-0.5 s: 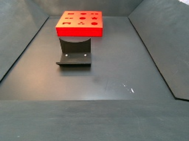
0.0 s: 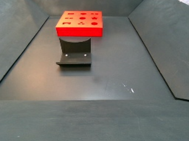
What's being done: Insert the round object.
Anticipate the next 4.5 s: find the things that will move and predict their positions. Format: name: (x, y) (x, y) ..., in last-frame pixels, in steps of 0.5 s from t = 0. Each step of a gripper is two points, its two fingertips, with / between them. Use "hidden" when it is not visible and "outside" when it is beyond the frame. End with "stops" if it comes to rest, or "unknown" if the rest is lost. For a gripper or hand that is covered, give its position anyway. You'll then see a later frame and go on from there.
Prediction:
green cylindrical peg: hidden hidden hidden (78, 3) (77, 5) (79, 7) (80, 8) (82, 9) (83, 12) (83, 16)
robot gripper: outside outside outside outside outside (75, 2)/(83, 3) (76, 3)/(84, 4) (78, 5)/(86, 6) (79, 8)/(87, 10) (79, 15)/(86, 16)

